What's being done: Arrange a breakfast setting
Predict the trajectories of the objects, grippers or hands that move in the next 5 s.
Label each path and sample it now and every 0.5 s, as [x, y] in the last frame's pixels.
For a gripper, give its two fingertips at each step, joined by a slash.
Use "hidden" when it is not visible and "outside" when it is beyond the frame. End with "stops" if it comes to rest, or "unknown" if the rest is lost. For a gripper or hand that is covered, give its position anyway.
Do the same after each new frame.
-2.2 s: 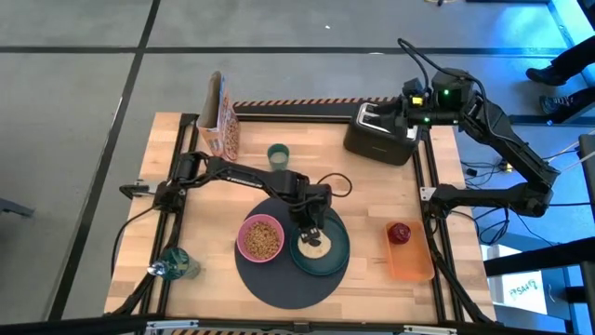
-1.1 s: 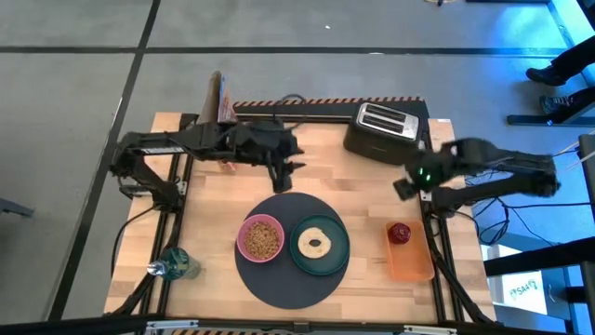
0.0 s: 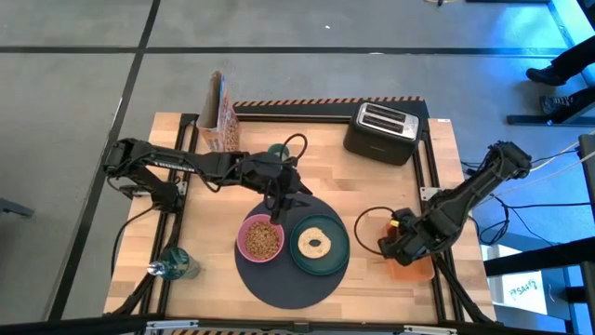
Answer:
dark red apple: hidden hidden hidden hidden hidden [384, 223] [358, 205] [353, 204] [349, 202] stops
robot's left gripper: [313, 195]/[311, 205] [312, 196]/[310, 206] [312, 196]/[310, 206] [312, 196]/[310, 206] [312, 197]/[310, 207] [322, 194]/[318, 210] [347, 195]/[342, 222] [360, 187]/[360, 212] [354, 190]/[355, 214] stops
robot's right gripper: [390, 251]/[410, 246] [389, 239]/[407, 237] [398, 233]/[406, 232] [401, 232]/[405, 231] [400, 229]/[400, 229] [389, 220]/[389, 220] [365, 203]/[365, 203] [360, 201]/[360, 201] [356, 194]/[356, 194] [354, 194]/[354, 194] [357, 189]/[361, 181]

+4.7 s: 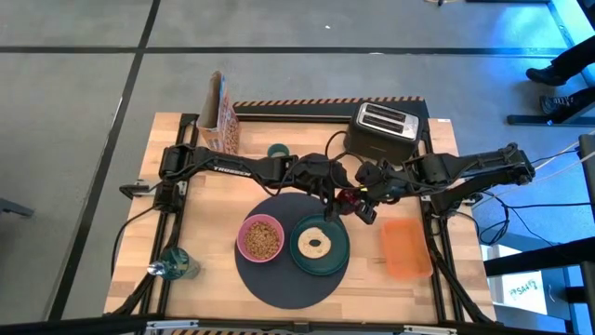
dark red apple: [348, 201] [346, 210] [343, 233] [340, 227] [334, 227] [330, 225] stops
robot's left gripper: [357, 191]/[358, 208] [354, 204]/[353, 221] [352, 224]/[352, 242] [349, 219]/[349, 237] [348, 215]/[349, 239] [333, 189]/[339, 215] [302, 160]/[311, 181] [278, 139]/[291, 152] [284, 160]/[293, 169] [261, 206]/[268, 216] [202, 239]/[214, 246]
robot's right gripper: [354, 194]/[354, 193] [365, 176]/[372, 166] [369, 173]/[375, 163] [369, 178]/[375, 168] [370, 178]/[376, 168] [371, 174]/[377, 165] [343, 201]/[348, 193] [335, 197]/[341, 190] [370, 206]/[378, 199] [375, 220]/[382, 213] [373, 219]/[379, 211]

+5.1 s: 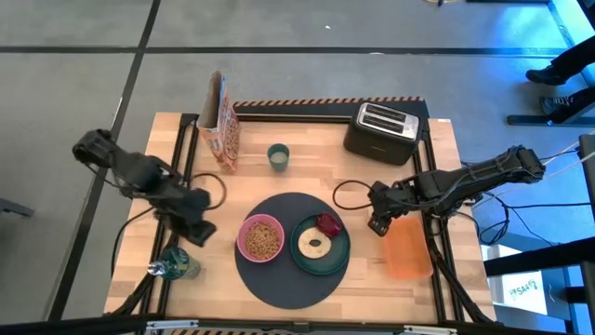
tall teal utensil holder: [179, 265] [179, 265] [179, 265] [179, 265] [179, 265] [179, 265] [179, 265] [178, 262] [178, 254] stops
robot's left gripper: [192, 239]/[204, 246] [156, 256]/[165, 268] [148, 261]/[159, 273] [146, 265]/[155, 277] [150, 262]/[158, 271] [146, 262]/[156, 271] [149, 273]/[157, 280] [153, 276]/[156, 279] [158, 271]/[158, 271] [161, 267]/[165, 270] [171, 261]/[174, 269]
robot's right gripper: [372, 219]/[378, 210] [361, 216]/[366, 207] [358, 216]/[362, 207] stops

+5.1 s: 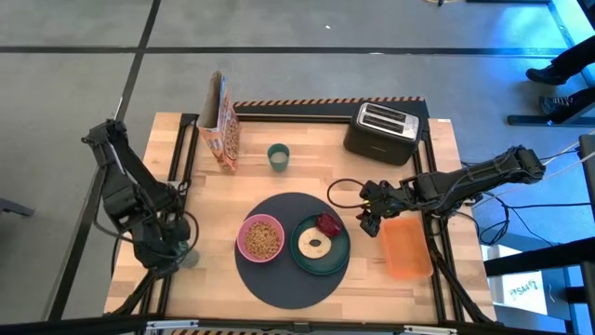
metal spoon with wooden handle: hidden hidden hidden hidden hidden [167, 253] [166, 253] [163, 252] [167, 239] [191, 178] [217, 174]
tall teal utensil holder: [178, 255] [177, 255] [176, 255] [176, 256] [175, 259] [173, 259] [174, 257] [175, 255] [180, 274] stops
robot's left gripper: [169, 261]/[172, 270] [170, 263]/[172, 269] [171, 266]/[171, 266] [167, 268]/[167, 268] [163, 267]/[163, 267] [165, 255]/[165, 255] [155, 241]/[155, 241] [149, 245]/[149, 245] [147, 241]/[147, 241] [183, 183]/[183, 183] [211, 162]/[211, 162]
robot's right gripper: [357, 217]/[361, 209] [356, 214]/[361, 205] [355, 215]/[359, 206] [352, 215]/[357, 206] [352, 215]/[357, 206] [347, 214]/[351, 205] [346, 214]/[351, 205] [346, 213]/[350, 204] [336, 201]/[341, 193] [324, 192]/[326, 184] [301, 164]/[305, 149]

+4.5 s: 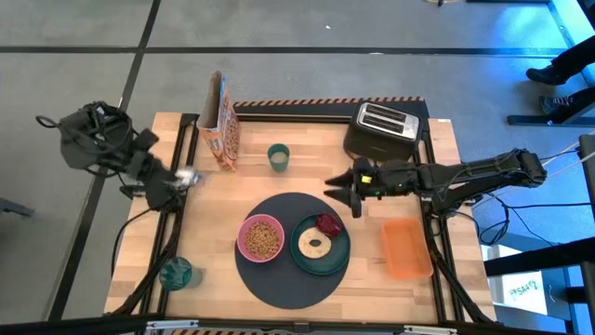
metal spoon with wooden handle: [191, 178] [217, 174] [243, 170] [269, 166] [272, 159] [276, 152] [290, 138] [287, 143] [288, 148] [284, 157] [280, 166]
robot's left gripper: [183, 183]/[183, 183] [211, 162]/[211, 162] [246, 167]/[246, 167] [266, 167]/[266, 167] [268, 162]/[268, 162] [269, 154]/[267, 154] [281, 161]/[284, 173] [291, 154]/[292, 159] [288, 147]/[292, 156] [295, 148]/[297, 153] [299, 154]/[299, 155]
robot's right gripper: [324, 192]/[326, 184] [301, 164]/[305, 149] [271, 163]/[274, 147] [275, 157]/[279, 145] [280, 153]/[280, 152] [285, 145]/[285, 145] [288, 137]/[288, 137] [285, 143]/[285, 143] stops

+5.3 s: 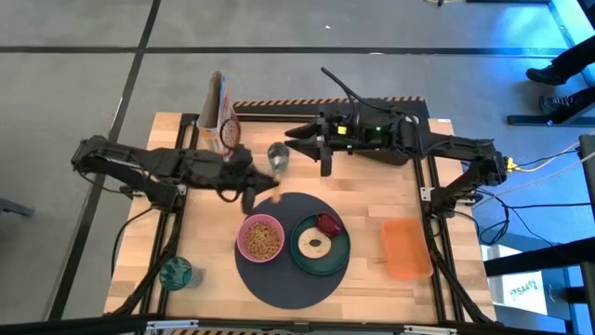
metal spoon with wooden handle: [277, 171] [261, 191] [245, 211] [239, 228] [245, 238] [249, 242] stops
robot's left gripper: [281, 180]/[281, 181] [241, 226]/[241, 227] [227, 235]/[228, 235] [239, 240]/[240, 240] [249, 248]/[250, 248] [246, 253]/[251, 253] [242, 260]/[246, 260] [255, 205]/[253, 210] [255, 157]/[259, 166] [281, 146]/[285, 155] [281, 138]/[286, 146]
robot's right gripper: [286, 142]/[286, 135] [313, 136]/[316, 127] [317, 142]/[321, 133] [317, 142]/[321, 133] [317, 142]/[321, 132] [319, 144]/[323, 135] [324, 138]/[329, 129] [344, 131]/[351, 124] [309, 143]/[316, 138] [317, 148]/[324, 145] [343, 144]/[352, 141]

